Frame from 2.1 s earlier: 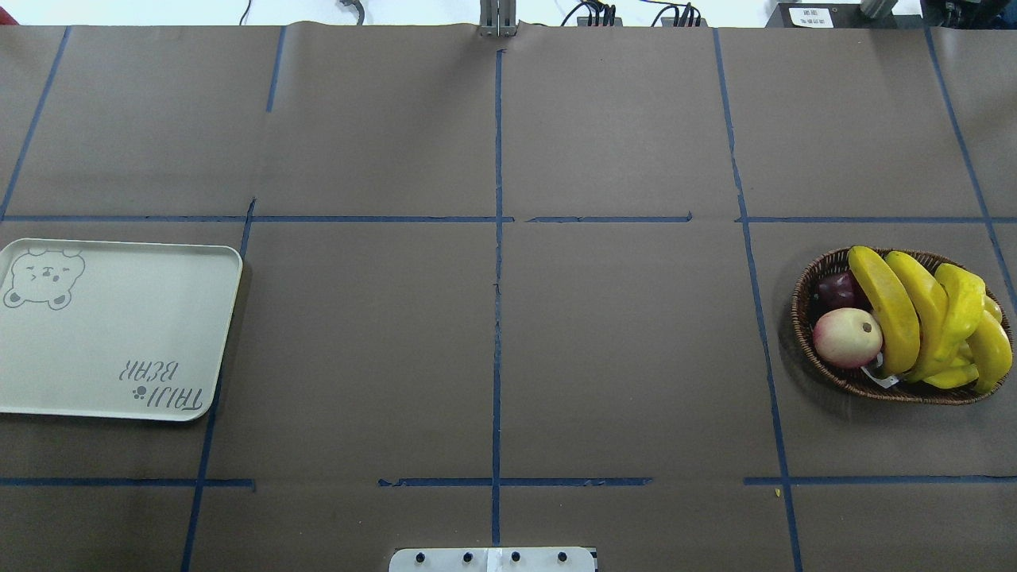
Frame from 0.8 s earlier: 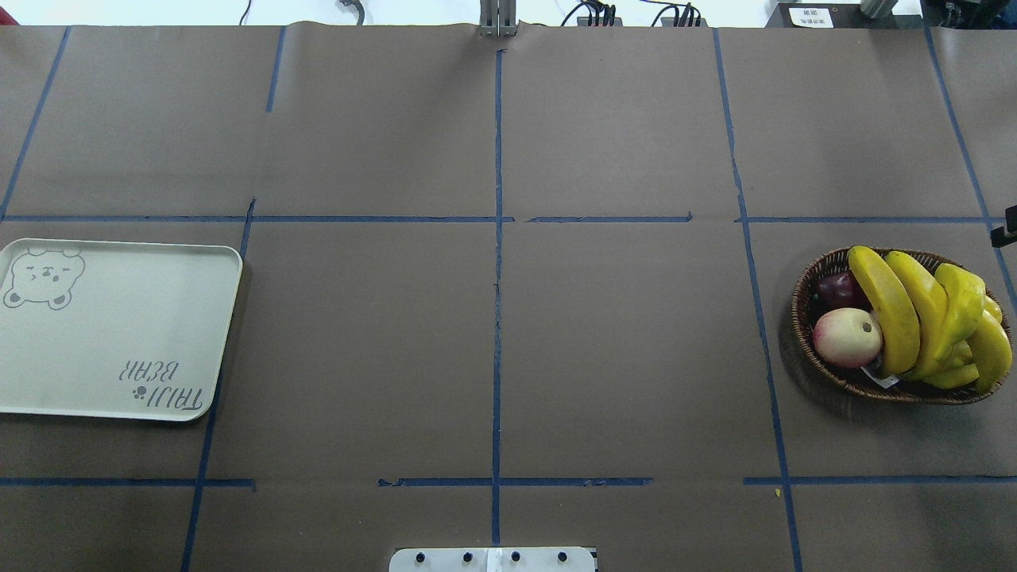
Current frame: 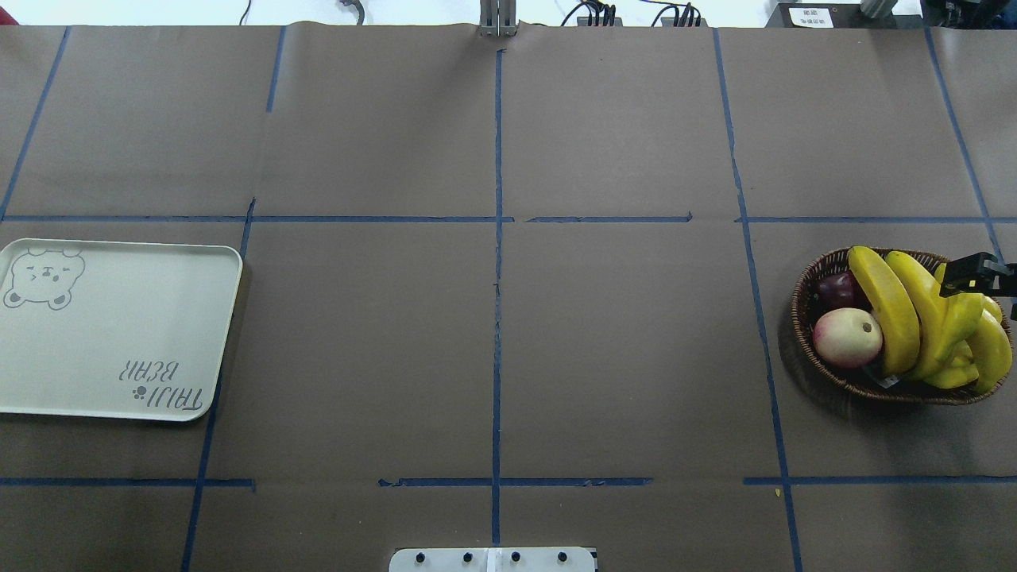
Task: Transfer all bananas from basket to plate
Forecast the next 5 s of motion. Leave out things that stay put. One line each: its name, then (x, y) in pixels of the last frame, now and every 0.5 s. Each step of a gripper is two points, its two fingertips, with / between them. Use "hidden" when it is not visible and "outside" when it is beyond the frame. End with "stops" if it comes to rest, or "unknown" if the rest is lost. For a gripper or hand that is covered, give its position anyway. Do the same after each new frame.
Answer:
small bright yellow banana: (957, 315) (955, 312) (907, 280) (852, 245) (764, 228) (650, 238) (561, 234) (462, 233) (440, 239) (436, 243) (432, 248)
robot's left gripper: outside outside outside outside outside (98, 212)/(153, 208) (255, 229)/(301, 187) (349, 230)/(393, 175) (383, 230)/(426, 171) (395, 232)/(436, 173) (399, 238)/(442, 180)
robot's right gripper: (943, 292)/(1009, 313) (939, 309)/(968, 317) (959, 272)/(985, 279) (881, 221)/(905, 225) (752, 243)/(773, 245) (608, 249)/(627, 254) (503, 242)/(524, 249) (442, 248)/(464, 255) (423, 252)/(446, 260) (415, 253)/(437, 263) (413, 264)/(434, 273)

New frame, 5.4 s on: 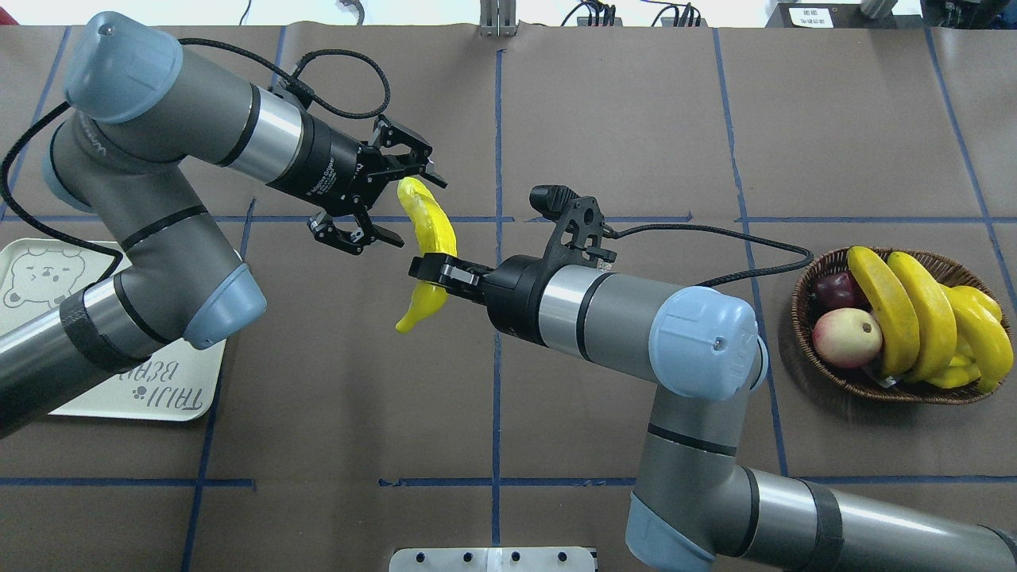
small bright yellow banana: (429, 251) (428, 260) (427, 265) (425, 265) (395, 267) (312, 273) (226, 280) (107, 302) (19, 313) (10, 308) (15, 304)
robot's left gripper: (405, 243)/(444, 190) (415, 247)/(447, 205) (427, 238)/(442, 218) (424, 238)/(438, 218) (417, 237)/(432, 218) (343, 237)/(358, 219) (205, 263)/(220, 249) (67, 280)/(85, 268) (6, 290)/(25, 280) outside/(26, 271) outside/(50, 236)
robot's right gripper: (413, 266)/(435, 274) (411, 268)/(433, 275) (410, 275)/(433, 281) (399, 280)/(439, 289) (407, 280)/(466, 293) (512, 267)/(572, 284) (655, 265)/(716, 272) (802, 266)/(863, 258) (846, 264)/(907, 253) (848, 263)/(909, 252) (863, 264)/(925, 252)

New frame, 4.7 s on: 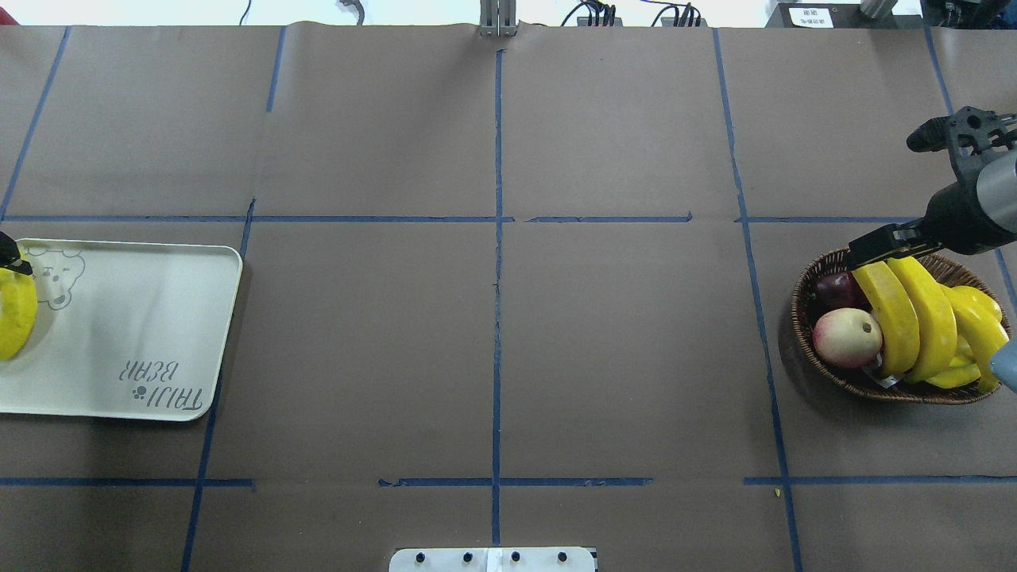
curved yellow banana: (984, 338) (984, 338) (984, 338) (984, 338) (984, 338) (982, 335) (977, 326) (977, 296) (982, 244) (941, 197) (782, 185)
robot's left gripper: outside/(32, 265) (12, 248)/(61, 218) (45, 226)/(91, 193) (52, 229)/(97, 196) (54, 229)/(99, 195) (54, 229)/(99, 194) (54, 229)/(99, 193) (55, 228)/(100, 192) (57, 229)/(102, 193) (81, 234)/(127, 200) (131, 214)/(176, 183)
robot's right gripper: (848, 263)/(910, 252) (883, 271)/(945, 256) (957, 309)/outside (980, 330)/outside (978, 341)/outside (967, 347)/(1010, 331) (972, 346)/(995, 338) (969, 338)/(993, 330) outside (963, 236)/(986, 229) (781, 217)/(802, 216)

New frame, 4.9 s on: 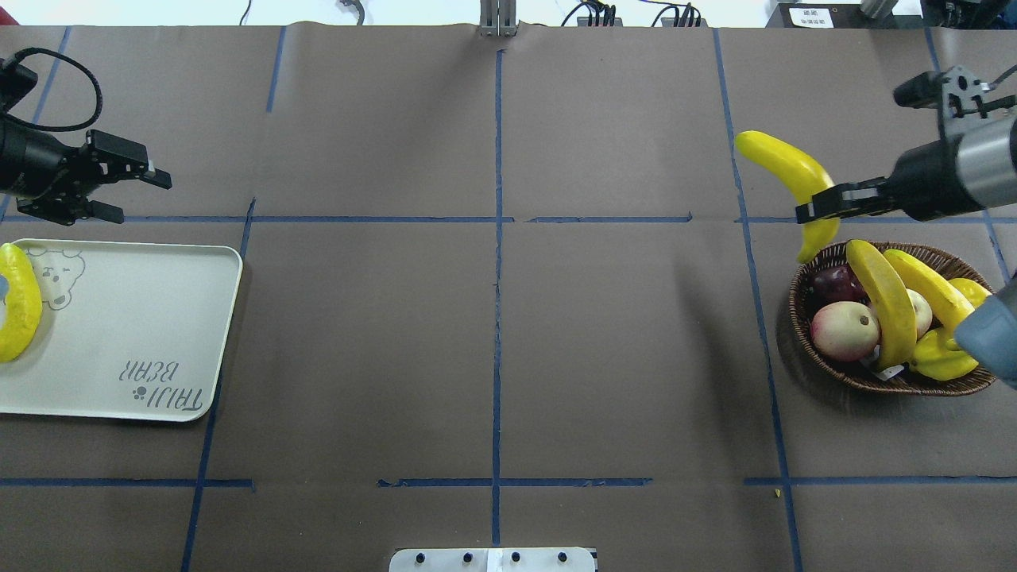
curved yellow banana: (799, 184) (672, 190) (584, 189) (531, 196) (508, 205) (485, 214) (476, 217) (469, 219) (440, 233) (376, 238) (196, 262)
robot's left gripper: (123, 218)/(168, 186) (217, 196)/(260, 155) (317, 194)/(358, 141) (400, 203)/(437, 142) (457, 217)/(492, 153) (470, 221)/(504, 162) (481, 206)/(496, 180) (474, 204)/(487, 179) (427, 218)/(440, 194) (319, 230)/(330, 208) (185, 248)/(200, 230)
robot's right gripper: (805, 217)/(827, 215) (667, 218)/(688, 220) (569, 219)/(592, 223) (500, 231)/(525, 236) (474, 240)/(499, 245) (464, 247)/(490, 253) (463, 248)/(489, 253) (453, 245)/(513, 257) (523, 230)/(581, 246) (618, 211)/(675, 229) (687, 218)/(747, 225)

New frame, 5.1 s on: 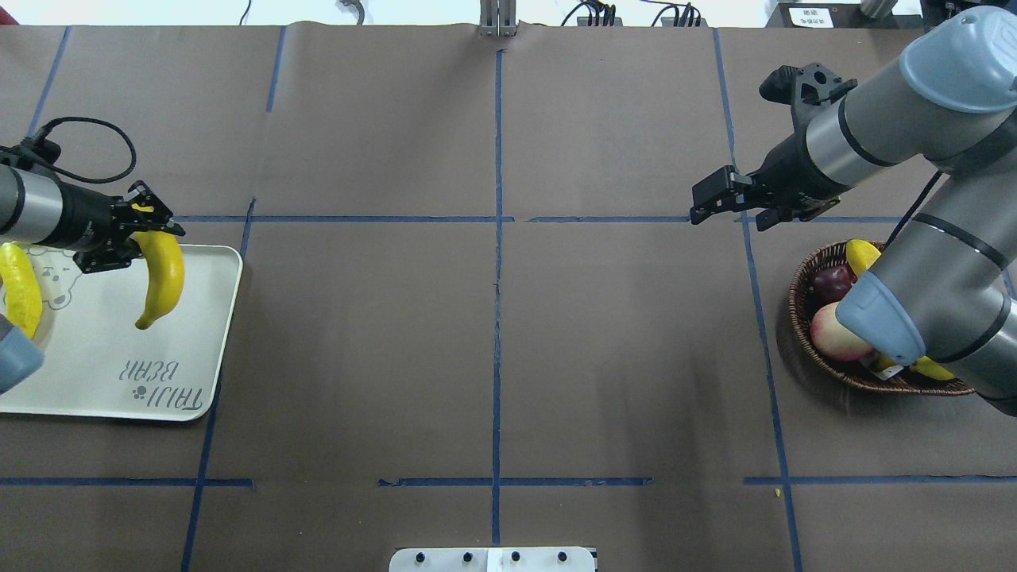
curved yellow banana: (160, 267) (75, 272) (32, 275) (44, 289) (70, 299) stops
robot's left gripper: (166, 250)/(182, 232) (70, 249)/(89, 235) (39, 255)/(59, 242) (34, 266)/(55, 250) (29, 277)/(69, 248) (51, 276)/(98, 241) (70, 255)/(116, 221) stops
robot's right gripper: (693, 219)/(753, 225) (707, 223)/(767, 228) (710, 227)/(770, 231) (710, 227)/(771, 232) (711, 227)/(771, 231) (762, 223)/(825, 220) (905, 279)/(966, 260) (959, 303)/outside (952, 309)/(1015, 310) (937, 327)/(995, 327) (935, 335)/(987, 334)

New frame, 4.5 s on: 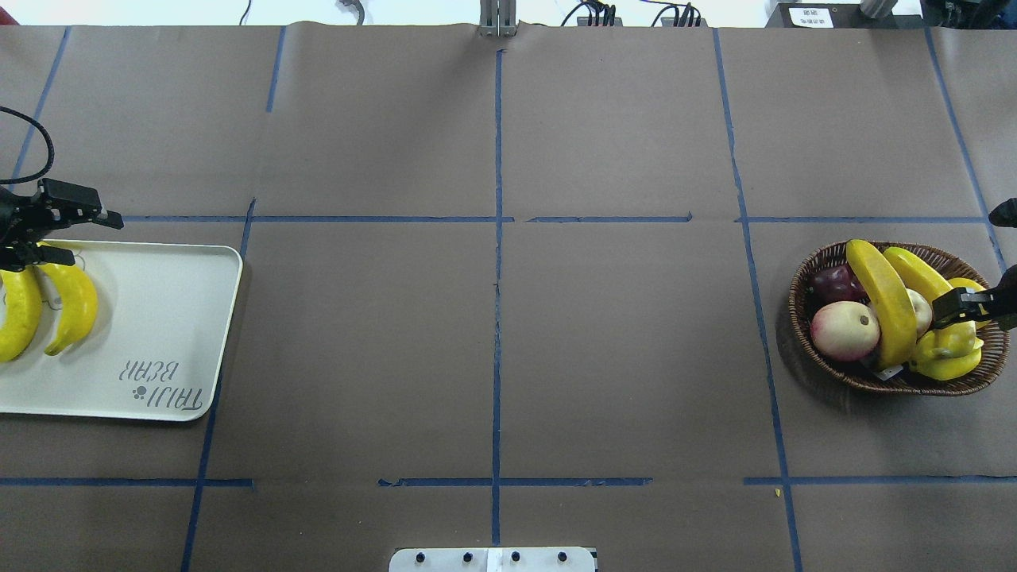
long dark-tipped yellow banana: (941, 300) (938, 298) (936, 297) (934, 298) (932, 294) (936, 279) (912, 241) (819, 191) (700, 189) (634, 208) (596, 219)
robot's left gripper: (74, 258)/(119, 225) (74, 259)/(119, 225) (76, 261)/(122, 227) (80, 263)/(126, 230) (82, 264)/(128, 232) (87, 268)/(133, 235) (117, 263)/(162, 232) (210, 238)/(252, 200) (279, 225)/(322, 182) (358, 215)/(403, 163) (436, 198)/(475, 136)
robot's right gripper: (937, 327)/(995, 327) (934, 335)/(987, 334) (932, 340)/(980, 339) (929, 341)/(971, 339) (932, 335)/(965, 333) (948, 309)/(979, 307) (916, 266)/(946, 262) (820, 220)/(848, 216) (694, 227)/(722, 227) (613, 250)/(643, 250) (543, 268)/(573, 270)

